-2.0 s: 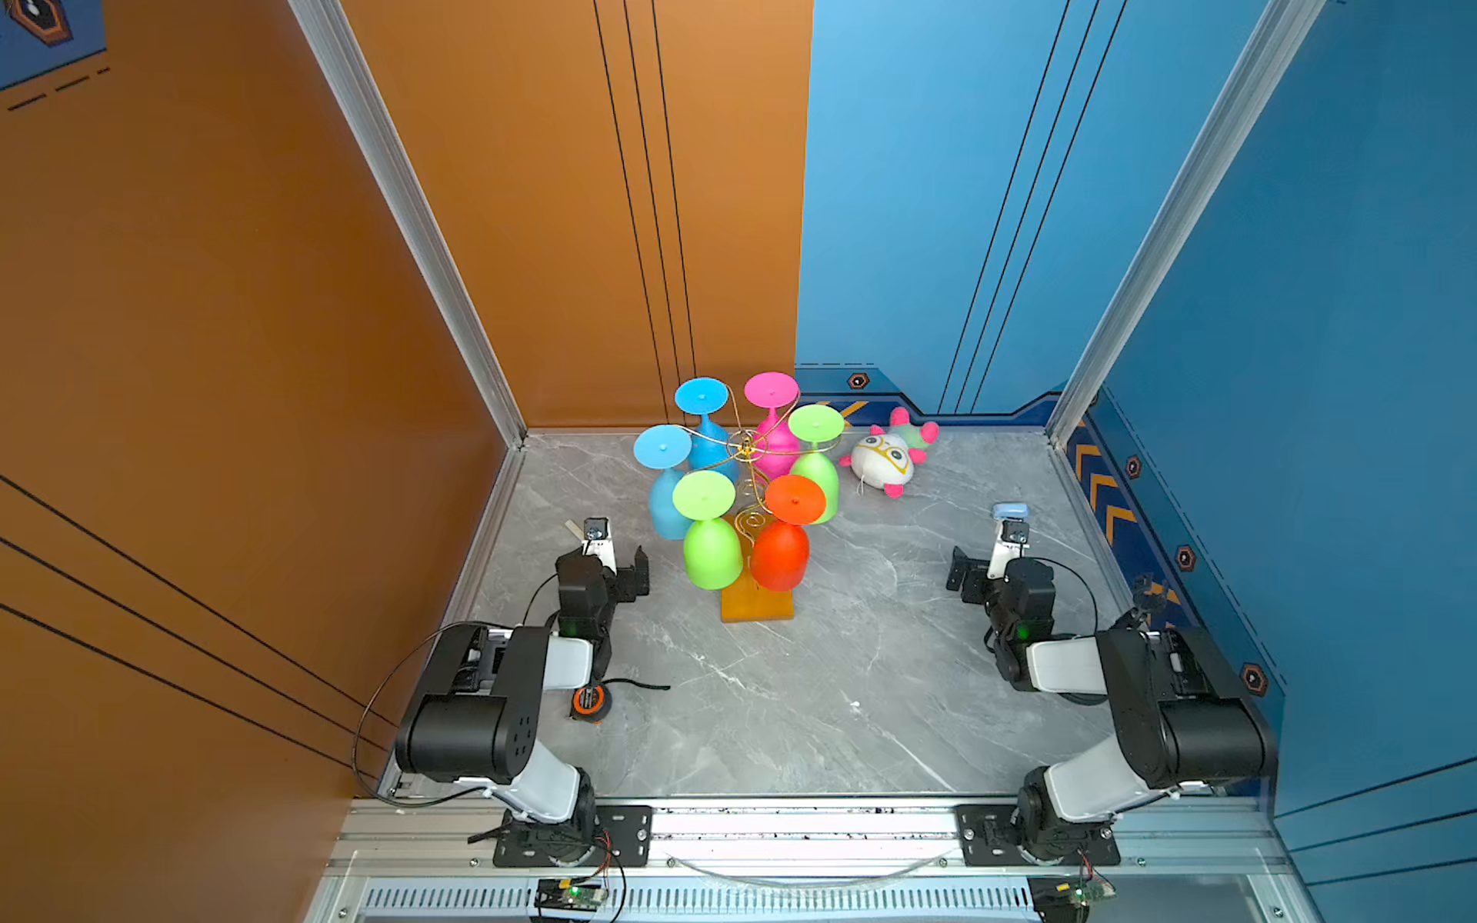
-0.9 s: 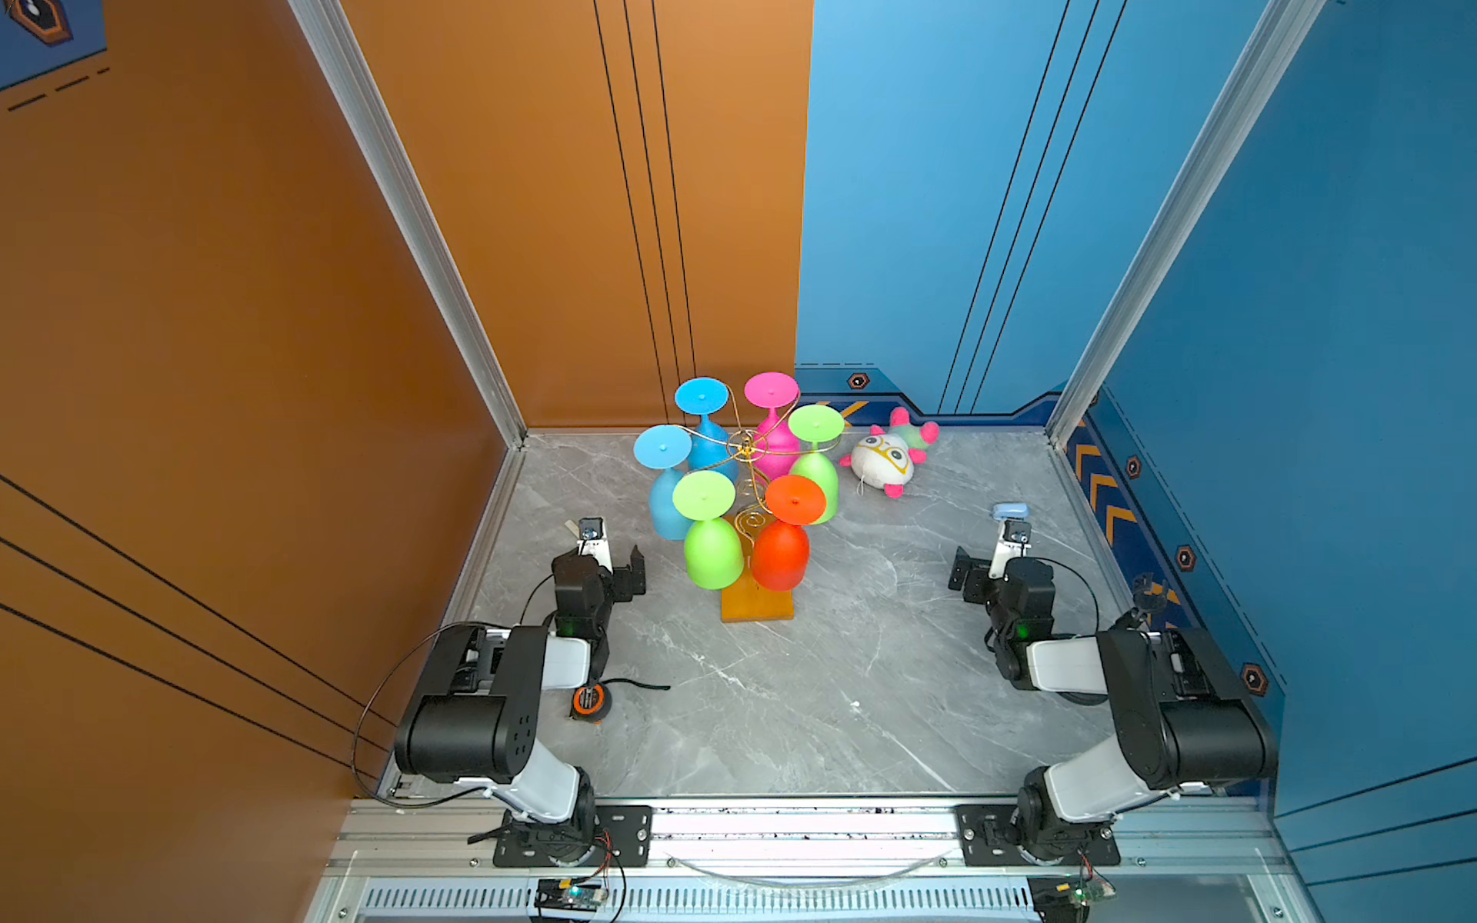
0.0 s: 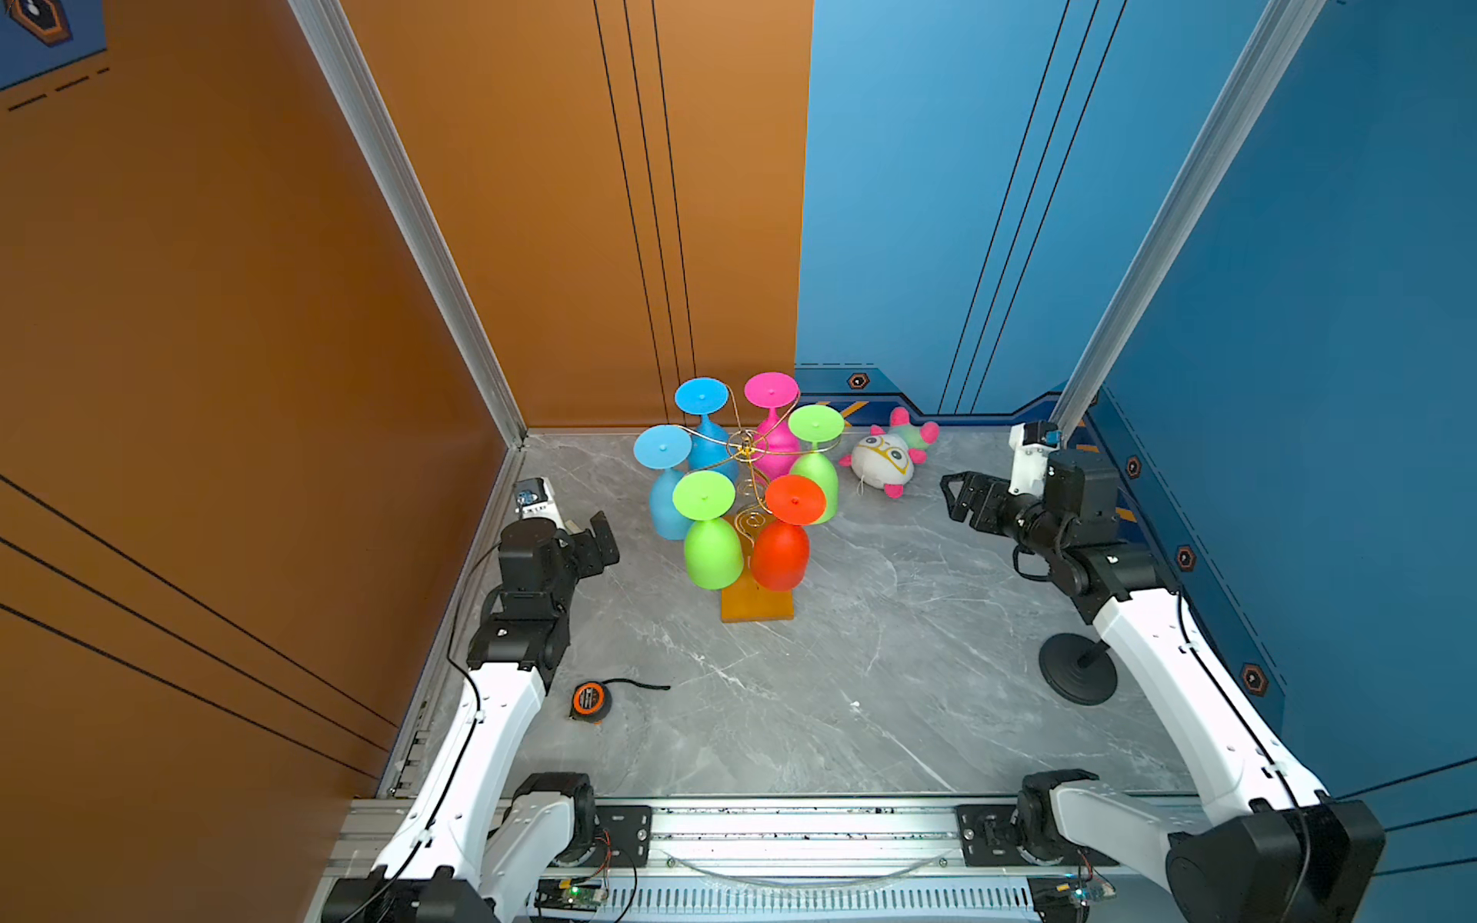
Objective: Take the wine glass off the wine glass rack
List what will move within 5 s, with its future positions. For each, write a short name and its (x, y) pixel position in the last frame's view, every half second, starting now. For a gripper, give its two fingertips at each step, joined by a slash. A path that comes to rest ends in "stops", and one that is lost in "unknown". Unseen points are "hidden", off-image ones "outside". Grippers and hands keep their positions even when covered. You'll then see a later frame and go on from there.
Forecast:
red plastic wine glass: (787, 533) (787, 533) (787, 533) (787, 533) (789, 528) (794, 519) (787, 513) (781, 507) (776, 516) (766, 512) (775, 493)
robot's left gripper: (539, 531)/(602, 516) (571, 544)/(634, 546) (602, 558)/(660, 575) (606, 560)/(662, 579) stops
robot's right gripper: (944, 481)/(992, 492) (865, 495)/(895, 501) (821, 499)/(839, 507) (805, 497)/(815, 505) (807, 498)/(810, 501) (806, 495)/(807, 496) (802, 485)/(802, 486) (798, 480)/(798, 481) (790, 495)/(790, 496) (782, 486)/(783, 486) (797, 457)/(797, 458)

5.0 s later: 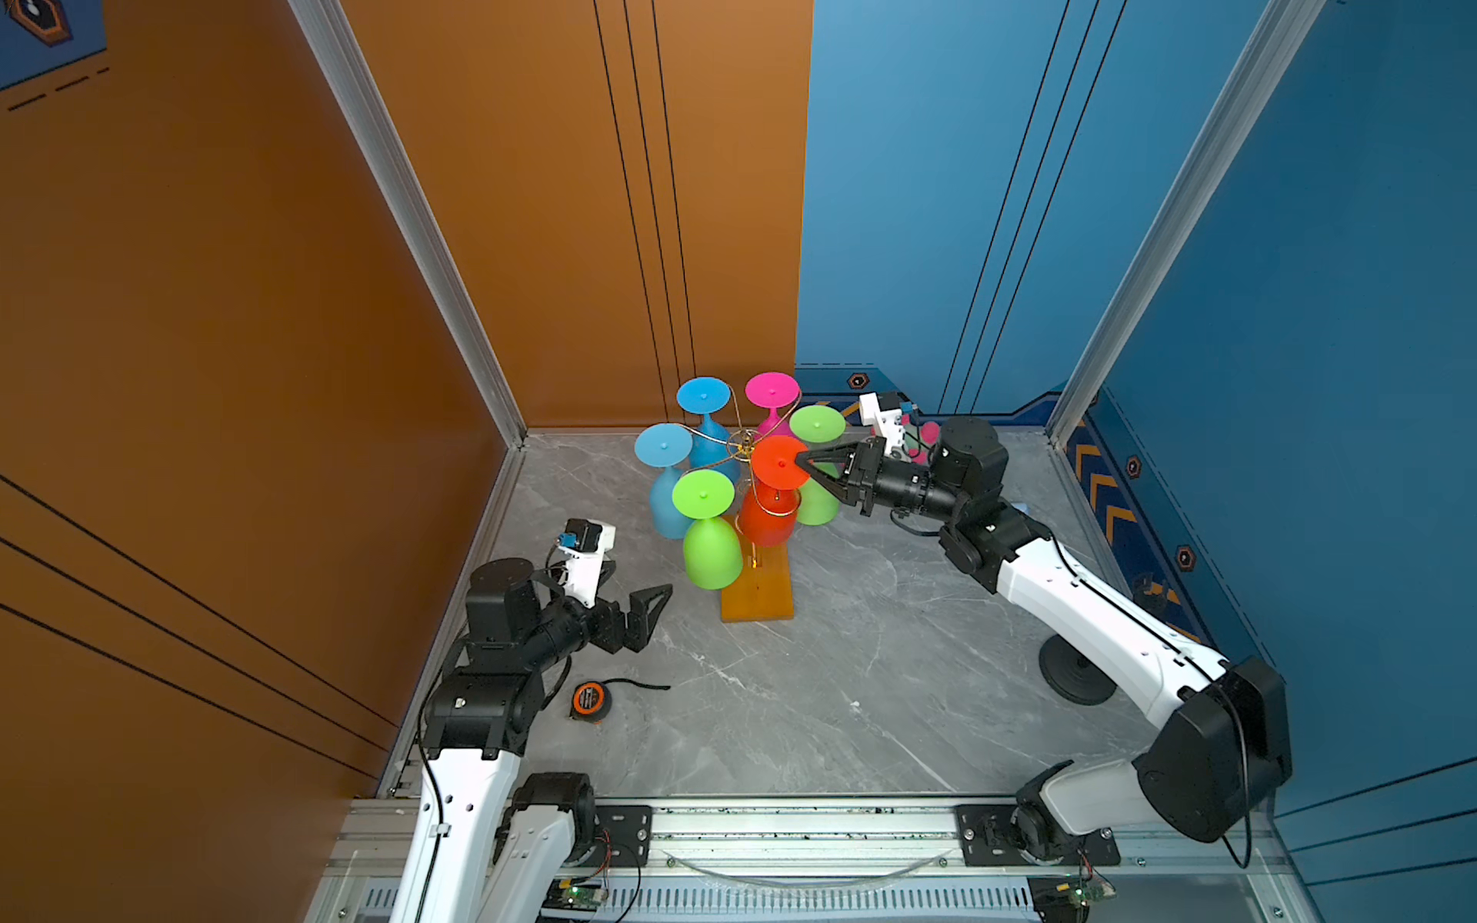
red plastic wine glass: (775, 491) (808, 487) (835, 519) (819, 596) (802, 632) (792, 639) (787, 637) (783, 635) (787, 646) (782, 654) (780, 640)
robot's left gripper: (616, 566)/(670, 589) (630, 571)/(680, 602) (643, 595)/(683, 614) (687, 623)/(708, 632) (751, 646)/(763, 654) (766, 639)/(774, 648) (773, 646)/(775, 648) (775, 648)/(776, 649) (781, 661)/(782, 662) (787, 703)/(788, 706) (778, 707)/(778, 711)
robot's right gripper: (799, 458)/(799, 459) (830, 458)/(830, 459) (854, 500)/(854, 501) (832, 591)/(833, 591) (813, 633)/(813, 632) (803, 636)/(803, 635) (797, 632)/(797, 632) (796, 633)/(798, 630) (812, 620)/(821, 601) (843, 571)/(862, 568) (838, 576)/(860, 584)

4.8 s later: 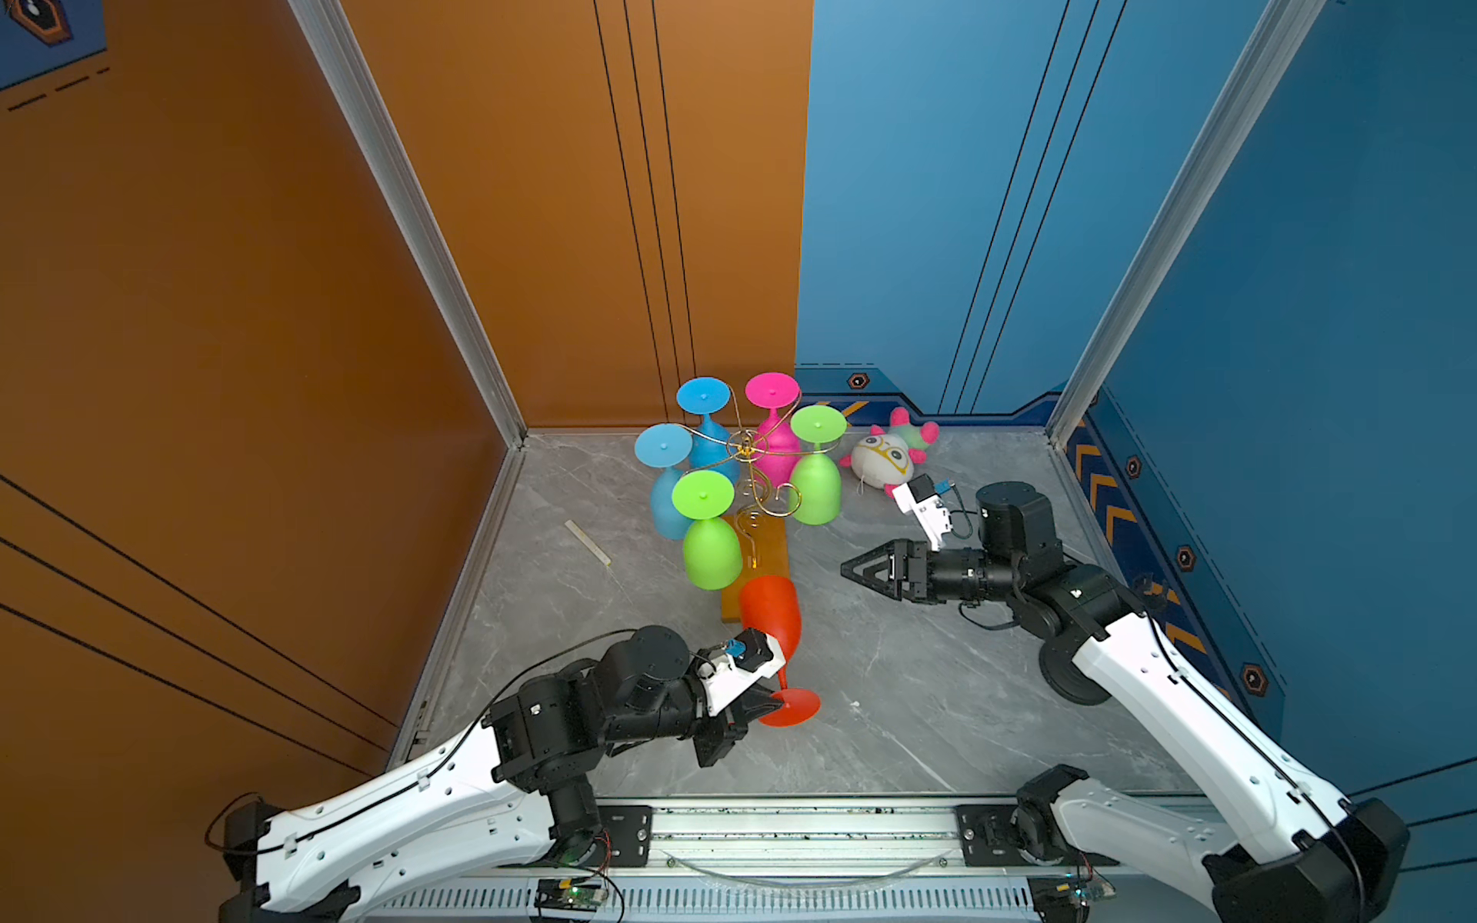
red plastic wine glass: (775, 644) (785, 635) (794, 628) (794, 618) (792, 616) (791, 613) (790, 610) (793, 614) (804, 616) (837, 608) (880, 576)
robot's left gripper: (779, 701)/(780, 704) (779, 709)/(779, 713) (772, 694)/(772, 698) (765, 680)/(765, 683) (758, 676)/(757, 678) (753, 668)/(752, 670) (745, 661)/(744, 663) (741, 660)/(739, 662) (754, 659)/(737, 677) (749, 638)/(747, 684) (708, 600)/(743, 656)
robot's right gripper: (843, 570)/(863, 575) (838, 566)/(860, 576) (839, 550)/(860, 561) (839, 556)/(859, 565) (842, 556)/(861, 563) (832, 571)/(847, 575) (834, 583)/(840, 584) (838, 589)/(839, 589) (846, 592)/(846, 592) (877, 583)/(879, 583) (923, 556)/(924, 556)

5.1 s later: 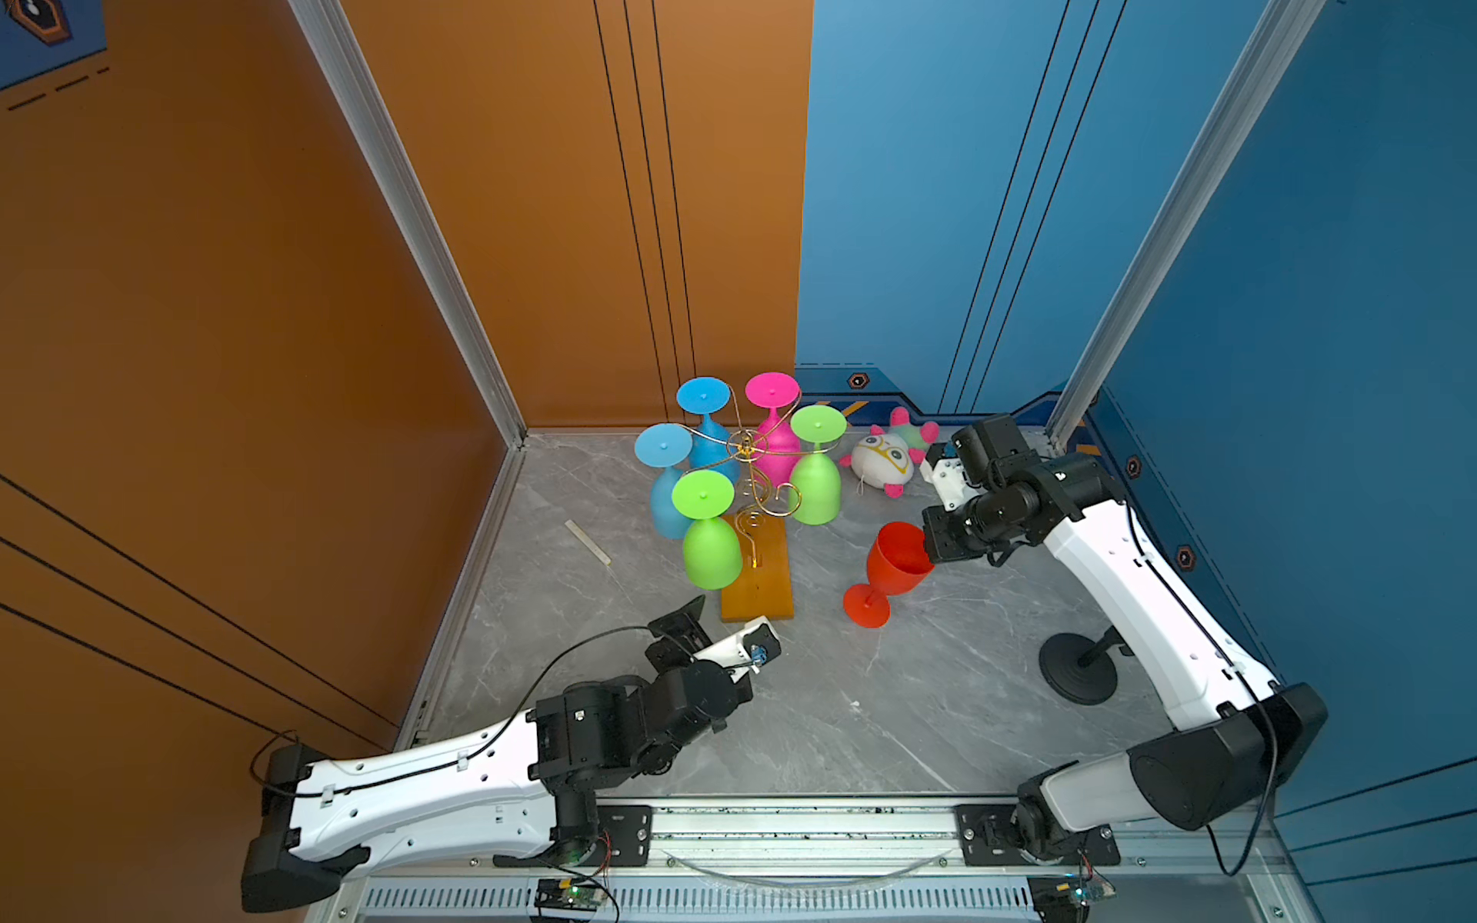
red plastic wine glass: (889, 570) (892, 530) (885, 502) (864, 494) (847, 495) (838, 496) stops
robot's left gripper: (702, 598)/(740, 653) (668, 596)/(720, 645) (657, 599)/(711, 647) (662, 603)/(715, 652) stops
robot's right gripper: (927, 548)/(929, 548) (935, 501)/(936, 501) (917, 475)/(918, 475) (896, 469)/(897, 469) (872, 472)/(873, 472) (863, 472)/(864, 472) (858, 473)/(862, 473) (849, 477)/(868, 475) (850, 458)/(883, 455) (863, 425)/(900, 425) (871, 398)/(899, 408)

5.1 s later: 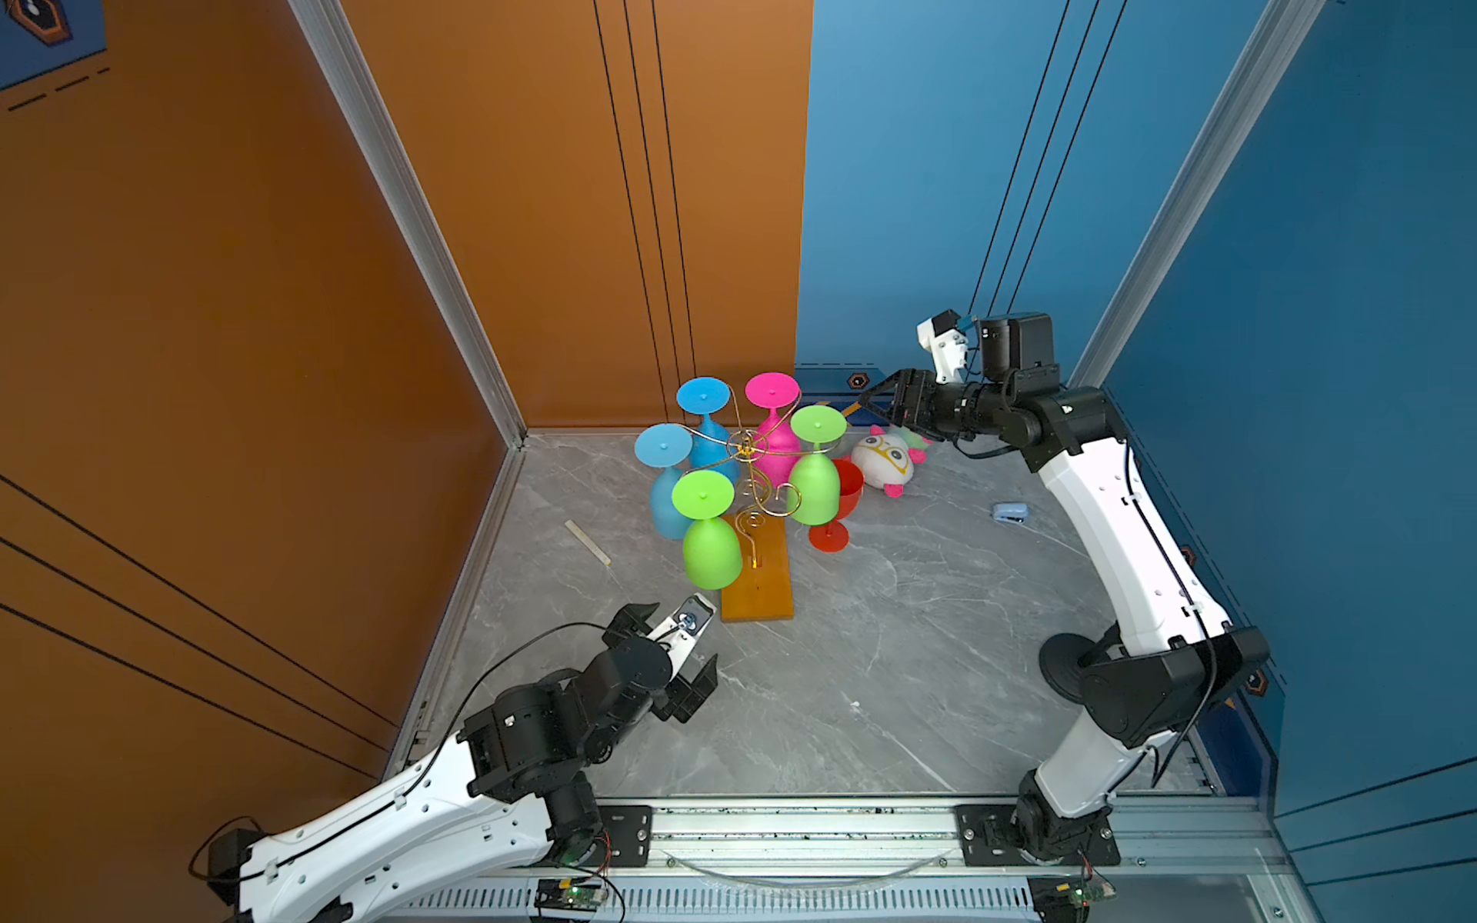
robot's left gripper: (659, 608)/(712, 656) (631, 596)/(692, 633) (600, 586)/(667, 609) (579, 584)/(649, 598) stops
robot's right gripper: (862, 398)/(887, 409) (844, 404)/(864, 416) (829, 410)/(846, 420) (827, 412)/(836, 419) (827, 413)/(833, 417) (827, 413)/(829, 415) (826, 411)/(827, 412) (829, 413)/(830, 413) (841, 409)/(841, 410) (843, 416)/(844, 417) (831, 420)/(832, 421)

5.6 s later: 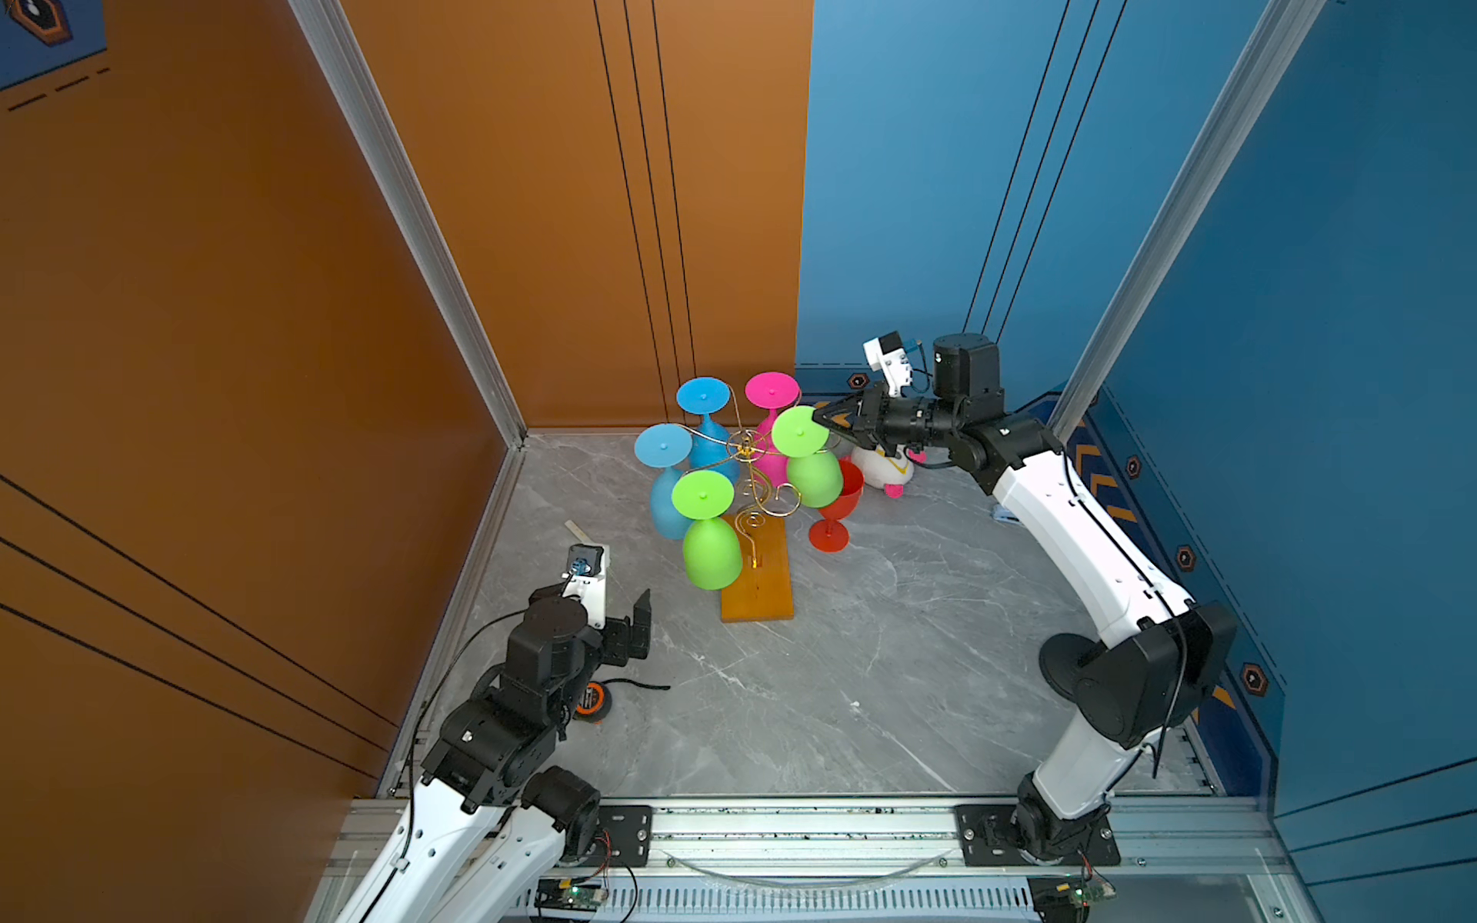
green plastic wine glass: (808, 457) (805, 445) (826, 429) (861, 434) (890, 475) (883, 534) (828, 607) (782, 637) stops
robot's left gripper: (578, 583)/(647, 594) (578, 583)/(647, 594) (577, 583)/(647, 593) (588, 584)/(656, 597) (624, 593)/(684, 615) (669, 619)/(713, 642) (709, 632)/(731, 645) (739, 638)/(748, 647) (757, 653)/(761, 657) (764, 658)/(764, 659) (775, 674)/(776, 675)
robot's right gripper: (815, 416)/(816, 417) (814, 405)/(814, 406) (836, 388)/(837, 389) (873, 393)/(873, 394) (907, 423)/(908, 424) (886, 511)/(887, 512) (827, 585)/(828, 585) (786, 618)/(787, 617) (774, 614)/(775, 614) (776, 616)/(776, 615) (810, 596)/(820, 586)

